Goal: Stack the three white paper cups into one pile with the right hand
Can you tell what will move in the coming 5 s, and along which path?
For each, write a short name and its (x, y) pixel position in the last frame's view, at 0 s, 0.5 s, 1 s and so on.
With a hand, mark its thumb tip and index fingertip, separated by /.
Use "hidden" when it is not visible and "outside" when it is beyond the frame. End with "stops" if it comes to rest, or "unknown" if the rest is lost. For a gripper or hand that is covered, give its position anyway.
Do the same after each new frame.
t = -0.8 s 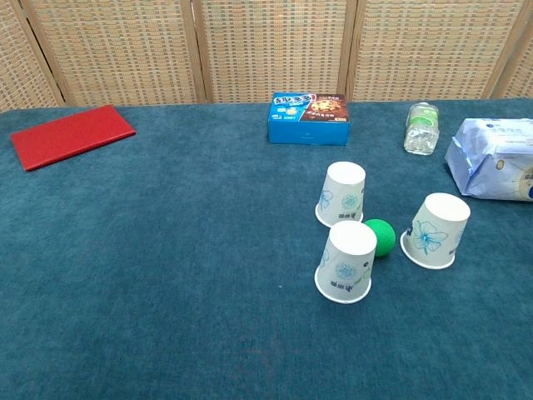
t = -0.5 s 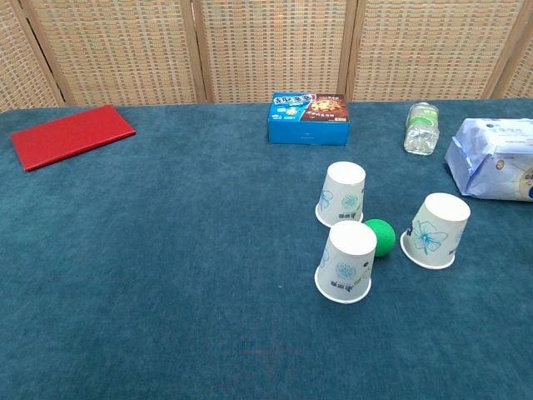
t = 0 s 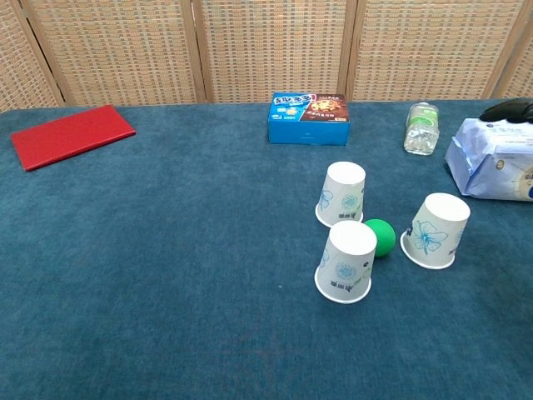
white paper cup with blue flower: (436, 231) (436, 231) (434, 228) (416, 173) (374, 141) (354, 138) (356, 145) (353, 169) (343, 190) stops
white and black robot hand: (531, 177)/(480, 118) (455, 233)/(408, 173) (434, 234)/(406, 192) (418, 177)/(398, 141) (373, 142)/(359, 109) (350, 138)/(337, 108) (351, 146)/(338, 117) (361, 160)/(334, 118) (361, 165)/(314, 76) (369, 256)/(297, 167) (363, 287)/(296, 216)

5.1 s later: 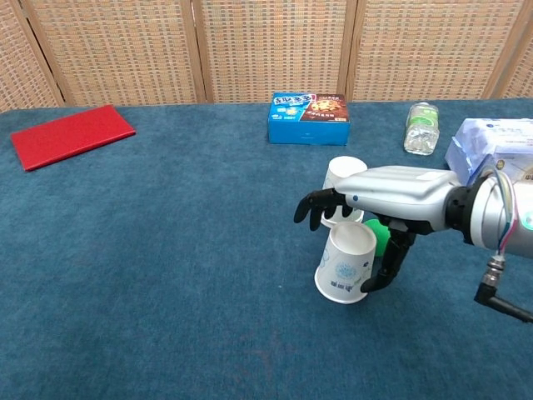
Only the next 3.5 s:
white paper cup with round blue print: (346, 262) (345, 257) (339, 228) (358, 126) (357, 130) (356, 155) (347, 177) (344, 182)
white and black robot hand: (361, 289)/(297, 221) (354, 270)/(322, 237) (348, 240)/(319, 209) (365, 138)/(340, 106) (363, 142)/(339, 113) (380, 163)/(342, 117) (392, 160)/(345, 101) (496, 124)/(464, 60)

